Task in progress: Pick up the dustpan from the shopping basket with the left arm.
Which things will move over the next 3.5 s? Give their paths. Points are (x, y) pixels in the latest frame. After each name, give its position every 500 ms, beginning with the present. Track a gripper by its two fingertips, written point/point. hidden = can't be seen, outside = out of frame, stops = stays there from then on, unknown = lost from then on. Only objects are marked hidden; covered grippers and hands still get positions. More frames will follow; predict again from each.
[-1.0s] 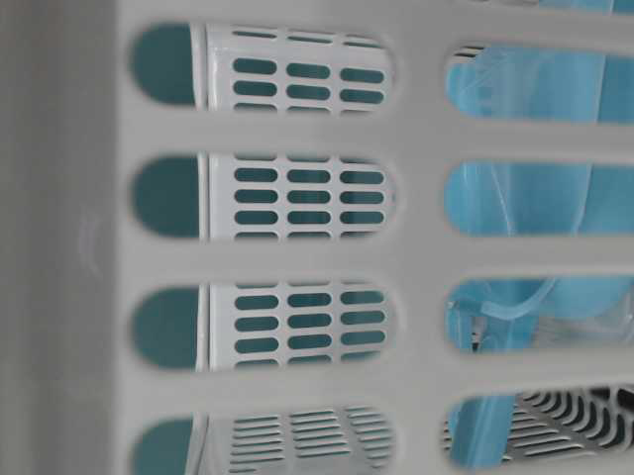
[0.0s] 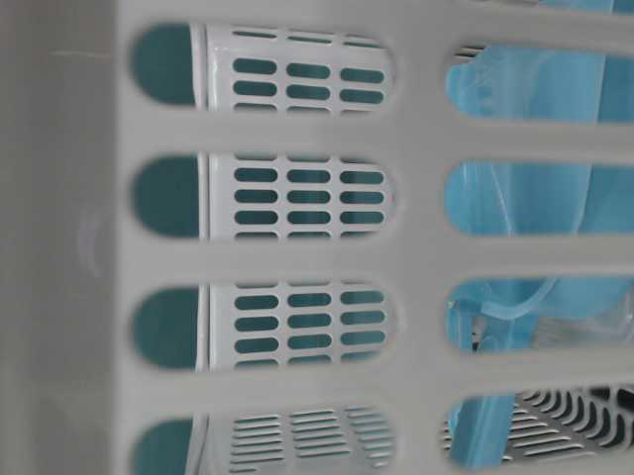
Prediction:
blue plastic dustpan: (550, 208) (550, 208) (550, 208) (552, 206) (439, 209) hidden hidden hidden
black robot gripper: outside outside (390, 342)/(486, 405) (542, 347)/(551, 384) (418, 339)/(417, 360) outside outside outside

